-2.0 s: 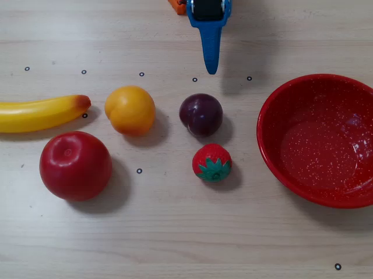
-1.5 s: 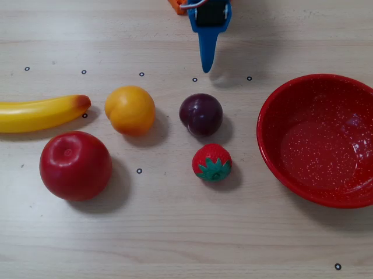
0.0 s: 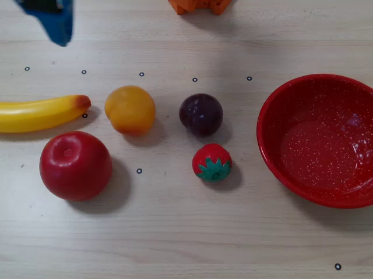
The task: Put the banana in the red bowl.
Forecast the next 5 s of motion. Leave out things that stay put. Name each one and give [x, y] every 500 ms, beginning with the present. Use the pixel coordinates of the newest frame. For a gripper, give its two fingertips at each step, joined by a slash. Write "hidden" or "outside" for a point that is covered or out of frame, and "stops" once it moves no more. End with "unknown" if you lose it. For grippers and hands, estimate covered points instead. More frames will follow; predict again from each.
yellow banana: [16, 116] [16, 116] [16, 116] [16, 116] [16, 116] [16, 116] [16, 116] [16, 116] [17, 114] [19, 111] [25, 104]
blue robot gripper: [62, 46]/[68, 41] [18, 73]/[23, 54] [0, 78]/[19, 60] [0, 109]/[25, 77] [0, 131]/[26, 91] [0, 145]/[25, 102] [0, 147]/[23, 105] [0, 147]/[22, 107] [2, 143]/[22, 106] [8, 137]/[23, 104] [17, 128]/[29, 98]

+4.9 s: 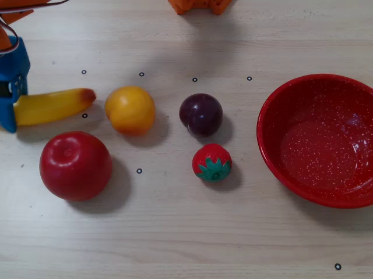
yellow banana: [21, 109] [17, 69] [44, 19] [234, 0] [307, 47] [329, 108] [346, 127] [345, 126] [342, 125] stops
blue robot gripper: [13, 133]/[24, 103] [2, 95]/[19, 65] [37, 46]/[50, 13] [247, 12]/[236, 0] [335, 68]/[296, 38] [357, 127]/[316, 99] [371, 131]/[325, 114] [336, 98]/[315, 91] [256, 69]/[252, 65] [205, 68]/[205, 64] [198, 74]/[198, 70]

